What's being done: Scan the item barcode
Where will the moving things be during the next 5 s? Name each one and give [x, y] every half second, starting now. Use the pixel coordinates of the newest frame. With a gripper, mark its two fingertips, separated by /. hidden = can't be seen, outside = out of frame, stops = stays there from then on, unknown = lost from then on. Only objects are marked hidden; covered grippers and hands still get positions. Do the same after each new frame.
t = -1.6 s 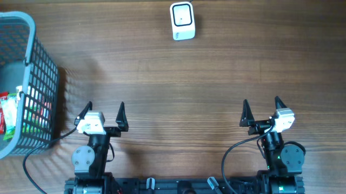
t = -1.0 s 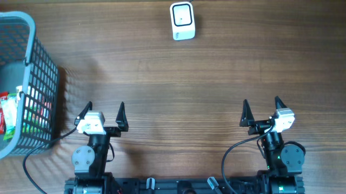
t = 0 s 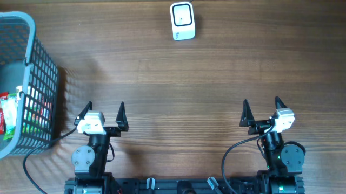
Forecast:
robot's left gripper: [92, 102]/[121, 103] [91, 103]/[120, 103] [80, 110]/[112, 107] [61, 70]/[99, 70] outside/[2, 78] outside/[6, 77] outside outside/[16, 98] [9, 111]/[34, 107] [15, 107]/[40, 104] [25, 107]/[42, 105]

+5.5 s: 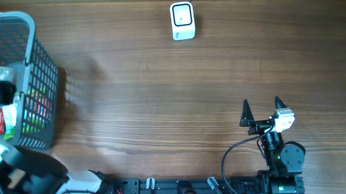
robot's left gripper: outside/[16, 89] outside outside/[9, 69] outside outside outside/[4, 112] outside/[10, 127] outside/[7, 122] outside/[7, 125] outside [2, 149]/[12, 125]

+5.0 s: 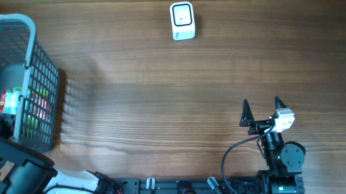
green and white noodle cup: [3, 138] [2, 138] hidden [12, 69] [58, 66] [131, 66] [167, 86] [170, 93] stops
robot's left gripper: [2, 149]/[12, 125] outside outside outside [65, 72]/[76, 69] [130, 72]/[145, 75] [160, 89]/[176, 96] [157, 80]/[178, 89] [116, 42]/[148, 52] [114, 42]/[146, 52] [114, 32]/[148, 41]

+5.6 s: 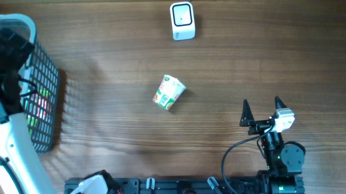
grey plastic basket: [25, 87] [25, 87] [22, 86] [23, 86] [24, 85] [25, 84] [26, 84] [26, 84] [26, 84] [26, 83] [24, 80]
robot's left gripper: outside/[13, 38] [5, 78]/[26, 50] [22, 76]/[42, 53] [13, 48]/[33, 33] [27, 29]/[27, 28] outside outside outside outside outside outside

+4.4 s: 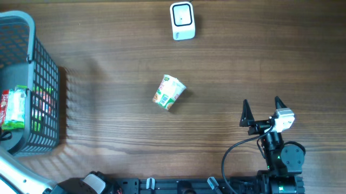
green candy bag: [26, 108] [23, 103] [23, 103] [23, 103] [23, 103] [23, 103] [23, 103] [23, 101] [23, 98] [23, 94] [23, 94]
pale mint packet: [16, 106] [12, 101] [12, 101] [12, 101] [12, 101] [12, 101] [12, 101] hidden hidden [14, 97] [13, 97]
robot's left gripper: outside outside outside outside/[24, 79] [18, 103]/[44, 94] [19, 105]/[46, 96] [16, 103]/[40, 89] [18, 103]/[44, 93] [22, 102]/[40, 97] [23, 90]/[23, 90] outside/[20, 74]

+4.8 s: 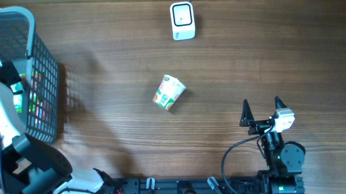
green candy bag: [23, 94] [23, 93] [23, 92] [25, 88] [25, 88] [25, 88] [25, 86] [27, 83] [27, 82] [29, 78] [38, 65]
robot's left gripper: outside/[6, 73] [10, 98]/[37, 89] [18, 98]/[42, 89] [13, 88]/[38, 80] [14, 91]/[36, 83] [16, 87]/[40, 78] [24, 89]/[44, 81] [23, 81]/[43, 74] [27, 84]/[50, 77] [27, 81]/[29, 81] outside

